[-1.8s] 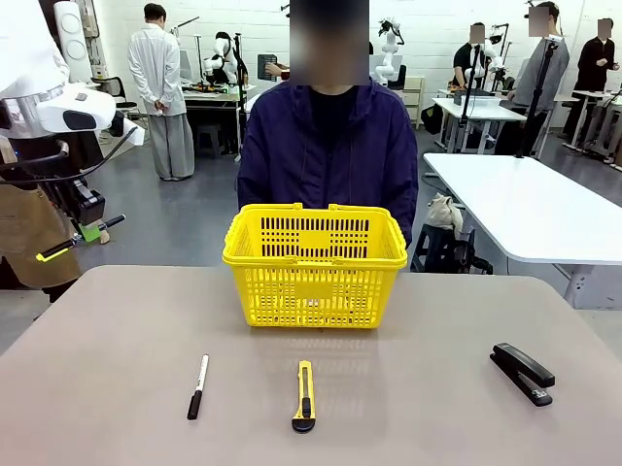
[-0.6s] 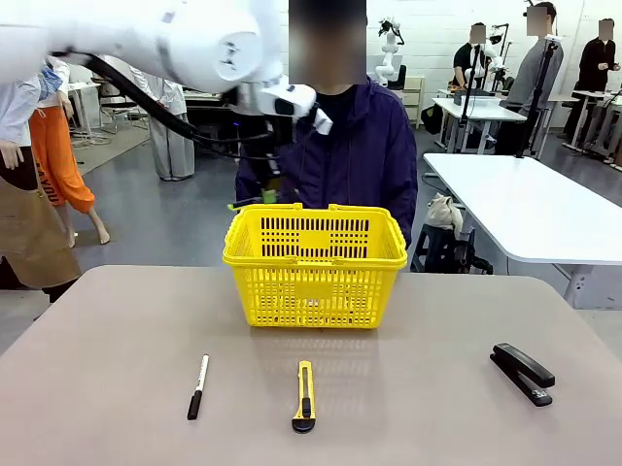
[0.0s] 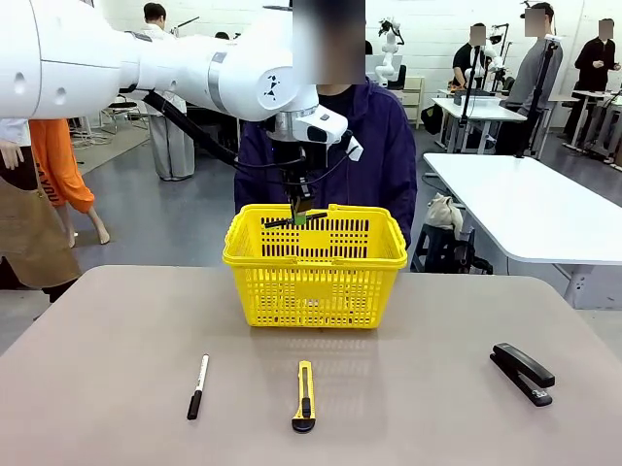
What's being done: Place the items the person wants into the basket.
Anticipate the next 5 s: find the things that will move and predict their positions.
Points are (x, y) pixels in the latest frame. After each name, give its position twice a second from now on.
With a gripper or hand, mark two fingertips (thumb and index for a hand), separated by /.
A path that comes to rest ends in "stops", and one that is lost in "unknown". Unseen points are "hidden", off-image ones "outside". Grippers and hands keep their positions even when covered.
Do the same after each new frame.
black and yellow highlighter pen: (294, 220) (293, 233) (292, 246) (293, 253) (294, 284) (294, 304) stops
robot's left gripper: (299, 222)/(298, 219) (299, 219)/(297, 216) (296, 241)/(295, 238) (298, 257)/(295, 251) (302, 258)/(295, 243) (303, 260)/(294, 237) (301, 252)/(289, 228) (257, 208)/(237, 182) (156, 244)/(132, 214) (146, 257)/(120, 228) (147, 256)/(122, 227)

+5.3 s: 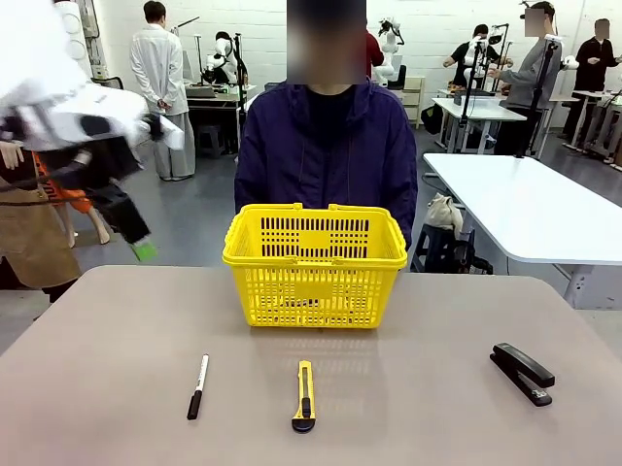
person's hand: outside outside outside outside (462, 185)/(468, 194) (467, 230)/(484, 246) (474, 289)/(504, 315) (466, 287)/(498, 310) (464, 286)/(493, 310) (460, 286)/(486, 310) (459, 287)/(483, 311)
robot's left gripper: (145, 256)/(121, 229) outside outside outside stops
robot's right gripper: outside outside outside outside outside outside outside outside (590, 283)/(561, 292) (569, 314)/(538, 325) (546, 343)/(517, 356)

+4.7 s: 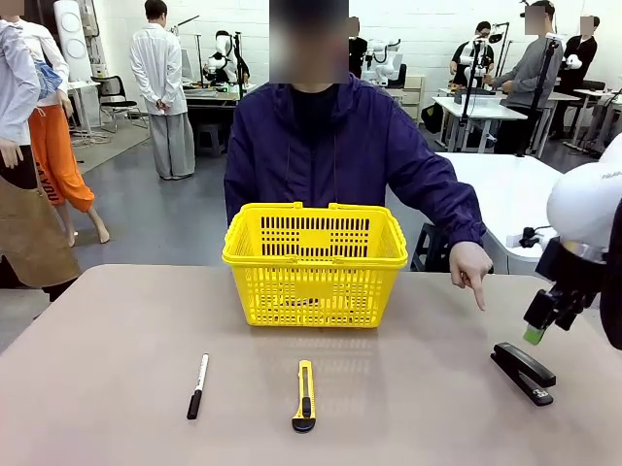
black stapler: (524, 373) (524, 373) (524, 373) (526, 367) (529, 362) (550, 325) (576, 258) (573, 233) (566, 227) (453, 190) (399, 200)
robot's right gripper: (561, 327)/(531, 339) (543, 348)/(513, 362) (543, 356)/(514, 371) (533, 368)/(526, 372) (535, 370)/(526, 375) (550, 336)/(540, 341) (595, 240)/(581, 243) (586, 230)/(571, 233) (587, 229)/(572, 231) (473, 189)/(464, 196) (390, 179)/(386, 185)

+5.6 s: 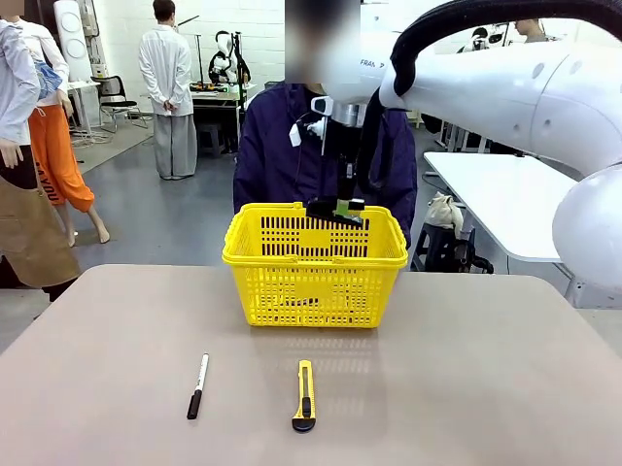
black stapler: (335, 212) (328, 238) (330, 248) (326, 268) (323, 284) stops
robot's right gripper: (342, 206)/(342, 212) (334, 234)/(335, 239) (336, 245)/(337, 250) (336, 239)/(338, 250) (336, 234)/(339, 247) (365, 186)/(364, 201) (459, 154)/(443, 173) (535, 227)/(510, 253) (552, 234)/(525, 259) (547, 233)/(521, 258) (566, 216)/(558, 244)

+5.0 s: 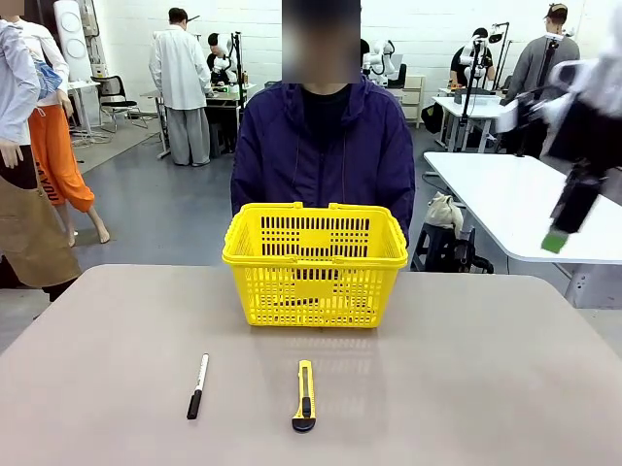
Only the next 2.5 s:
robot's right gripper: (566, 216)/(558, 244) outside outside outside outside outside

